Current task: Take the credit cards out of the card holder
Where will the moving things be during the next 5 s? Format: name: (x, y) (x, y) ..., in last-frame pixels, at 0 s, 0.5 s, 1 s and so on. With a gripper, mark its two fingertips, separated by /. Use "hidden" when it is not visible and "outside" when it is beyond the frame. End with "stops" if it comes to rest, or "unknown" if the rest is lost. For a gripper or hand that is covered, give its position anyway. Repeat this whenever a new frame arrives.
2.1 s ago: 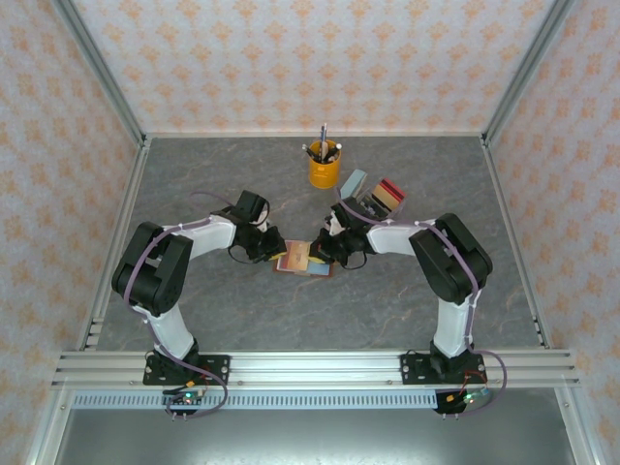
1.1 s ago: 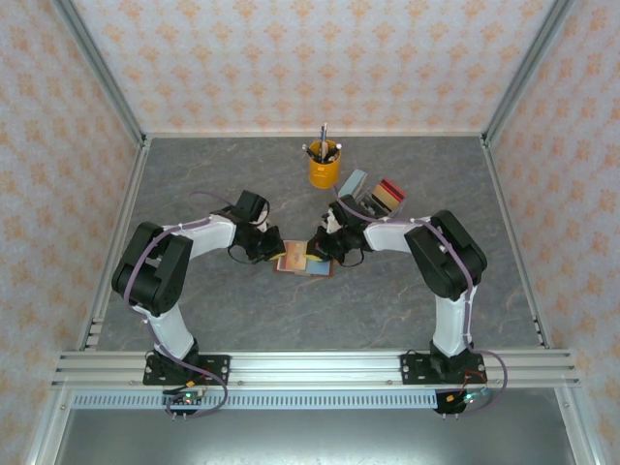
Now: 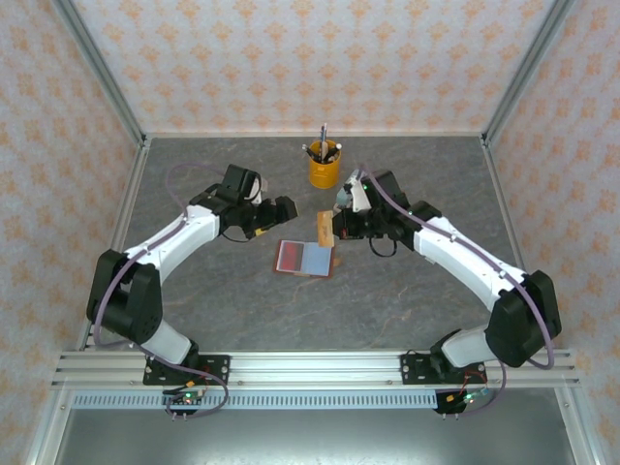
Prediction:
orange credit card: (325, 229) (319, 210) (312, 202) (316, 199) (342, 191) (381, 185) (384, 196) stops
robot's left gripper: (269, 227)/(294, 216) (294, 212)/(309, 198) (309, 197)/(312, 193) (313, 191)/(313, 190) (286, 200)/(304, 190) (222, 219)/(255, 208) (215, 221)/(250, 211) (217, 222)/(251, 213) (218, 222)/(252, 214) (217, 229)/(251, 219) (210, 238)/(242, 224)
robot's right gripper: (333, 227)/(333, 227) (328, 208)/(328, 208) (323, 199)/(323, 199) (320, 189)/(321, 191) (336, 188)/(336, 188) (387, 176)/(387, 176) (384, 186)/(384, 186) (383, 188)/(383, 188) (382, 185)/(390, 180) (366, 194)/(384, 195) (297, 237)/(319, 236)

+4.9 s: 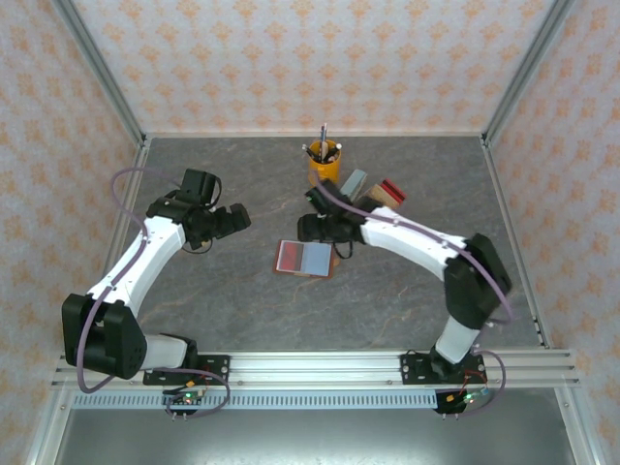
red credit card: (291, 257) (291, 257) (292, 257) (293, 257) (293, 256) (293, 256) (294, 256) (294, 255) (293, 254) (297, 254) (303, 254)
robot's left gripper: (210, 237)/(243, 223) (212, 240)/(243, 225) (235, 244)/(257, 232) (273, 255)/(281, 251) (280, 258)/(288, 255) (282, 259)/(288, 256) (284, 259)/(290, 256) (289, 258)/(289, 258) (284, 253)/(288, 251) (301, 253)/(310, 249) (300, 251)/(311, 246)
robot's right gripper: (305, 232)/(327, 231) (294, 246)/(315, 244) (300, 251)/(314, 249) (305, 251)/(316, 249) (305, 251)/(316, 250) (306, 251)/(316, 250) (306, 251)/(316, 250) (307, 250)/(317, 249) (305, 232)/(323, 233) (321, 225)/(340, 229) (328, 222)/(346, 227)

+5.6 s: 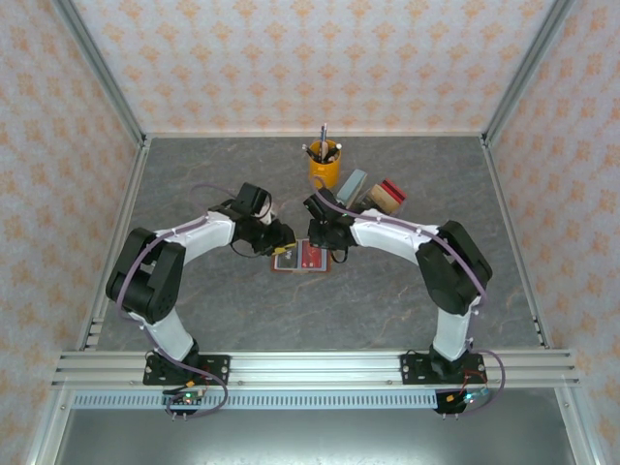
red credit card: (311, 255) (311, 254) (311, 254) (311, 254) (310, 254) (310, 253) (311, 252) (311, 252) (308, 251) (302, 251) (280, 228)
robot's left gripper: (288, 248)/(295, 244) (296, 254)/(301, 251) (297, 255)/(302, 252) (300, 253)/(304, 251) (299, 255)/(304, 252) (303, 253)/(306, 251) (303, 253)/(306, 251) (304, 251)/(306, 250) (301, 249)/(303, 248) (294, 250)/(295, 250) (270, 233)/(271, 233)

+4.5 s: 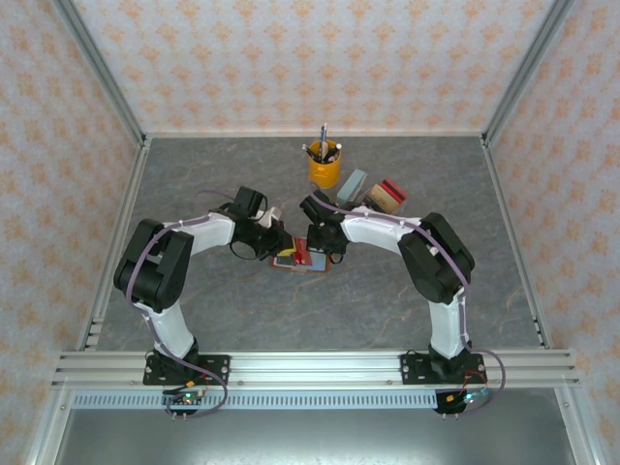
red credit card: (302, 251) (280, 228) (286, 203) (294, 187) (316, 191) (375, 182) (398, 176) (390, 180) (391, 185) (393, 189) (395, 191)
robot's left gripper: (294, 250)/(295, 250) (270, 232)/(271, 232) (279, 200)/(279, 200) (286, 187)/(287, 187) (261, 200)/(273, 193) (204, 209)/(241, 200) (194, 210)/(231, 199) (199, 210)/(235, 201) (203, 212)/(238, 203) stops
robot's right gripper: (320, 248)/(321, 248) (311, 241)/(321, 242) (301, 191)/(316, 205) (297, 186)/(300, 193) (317, 192)/(317, 192) (387, 181)/(387, 181) (405, 173)/(405, 173) (393, 178)/(393, 178) (394, 182)/(394, 182) (397, 185)/(397, 185) (401, 188)/(401, 188)

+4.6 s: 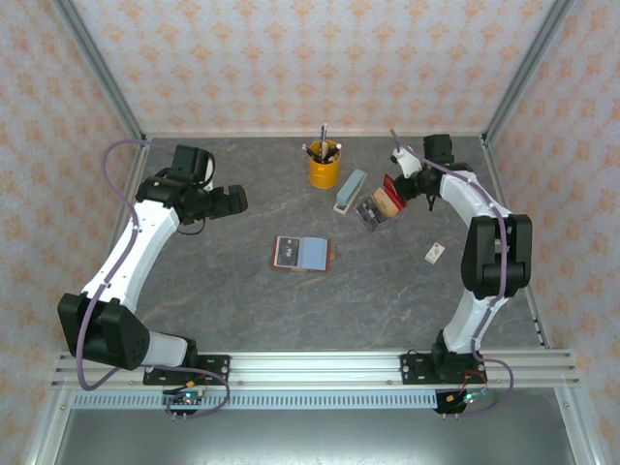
robot's left gripper: (204, 212)/(240, 204) (206, 212)/(241, 204) (206, 213)/(241, 204) (211, 214)/(245, 205) (230, 238)/(258, 224) (255, 245)/(279, 234) (272, 246)/(281, 242) (276, 250)/(280, 248) stops
robot's right gripper: (397, 187)/(397, 187) (401, 188)/(401, 188) (397, 190)/(400, 188) (400, 175)/(409, 174) (334, 211)/(346, 215) (299, 242)/(306, 246) (299, 245)/(304, 248) (297, 245)/(301, 248) (293, 248)/(297, 250) (294, 252)/(297, 253) (294, 253)/(294, 253)

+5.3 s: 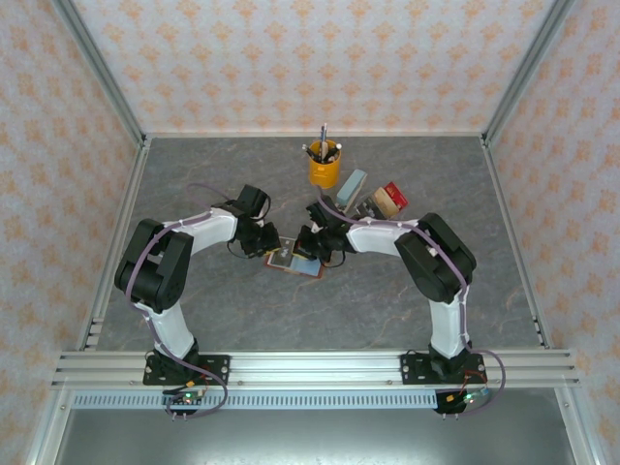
black credit card: (283, 253) (283, 253) (283, 253) (283, 253) (283, 253) (283, 252) (289, 253) (301, 254) (305, 246) (304, 232) (303, 218)
robot's left gripper: (273, 250)/(277, 249) (273, 251)/(277, 249) (274, 250)/(277, 249) (274, 250)/(277, 249) (275, 250)/(278, 248) (274, 248)/(277, 247) (273, 249)/(278, 247) (273, 249)/(278, 247) (268, 240)/(282, 229) (288, 230)/(300, 212) (302, 214)/(303, 212)
robot's right gripper: (296, 253)/(296, 253) (295, 254)/(298, 255) (292, 256)/(294, 258) (292, 256)/(294, 258) (290, 256)/(293, 258) (291, 255)/(291, 256) (300, 257)/(300, 257) (308, 258)/(308, 258) (316, 249)/(316, 249) (315, 234)/(315, 234) (314, 221)/(314, 221)

